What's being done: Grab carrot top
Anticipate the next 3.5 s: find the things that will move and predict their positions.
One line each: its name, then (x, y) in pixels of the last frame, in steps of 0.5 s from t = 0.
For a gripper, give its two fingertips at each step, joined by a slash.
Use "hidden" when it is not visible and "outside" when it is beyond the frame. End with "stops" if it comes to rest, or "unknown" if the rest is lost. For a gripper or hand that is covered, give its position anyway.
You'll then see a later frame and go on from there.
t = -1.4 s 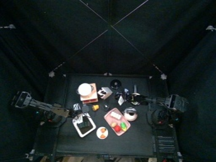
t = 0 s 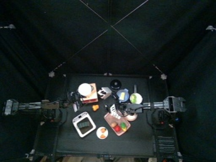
right gripper: (113, 115)/(111, 109) (109, 124)/(107, 119) (106, 132)/(103, 128) (103, 135)/(101, 130) (103, 135)/(101, 131) (102, 136)/(100, 132) stops

